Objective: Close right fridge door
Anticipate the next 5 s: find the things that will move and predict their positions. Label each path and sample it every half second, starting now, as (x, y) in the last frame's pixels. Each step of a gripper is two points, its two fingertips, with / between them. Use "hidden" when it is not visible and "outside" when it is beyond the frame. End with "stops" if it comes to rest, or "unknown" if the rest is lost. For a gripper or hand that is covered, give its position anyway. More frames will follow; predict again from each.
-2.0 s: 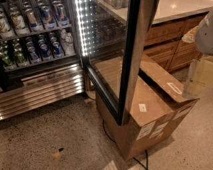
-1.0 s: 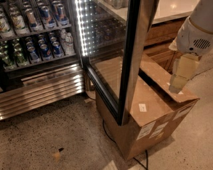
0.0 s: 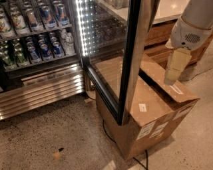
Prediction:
steel-framed glass fridge door: (118, 50) (118, 50) (118, 50) (118, 50) (118, 50) (118, 50) (118, 50) (118, 50) (118, 50) (125, 50) (139, 50)
robot gripper: (169, 83)/(166, 46) (158, 66)/(161, 32) (155, 65)/(159, 33) (152, 69)/(156, 39) (155, 69)/(157, 40) (157, 69)/(156, 40) (155, 67)/(154, 40) (152, 64)/(151, 46) (151, 60)/(150, 51) (151, 56)/(149, 54) (151, 57)/(150, 54)

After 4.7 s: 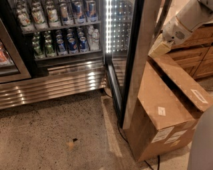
steel-framed glass fridge door: (131, 50) (143, 50) (154, 50) (163, 50) (167, 51) (166, 53) (166, 55) (167, 56) (168, 59) (168, 59) (167, 56)

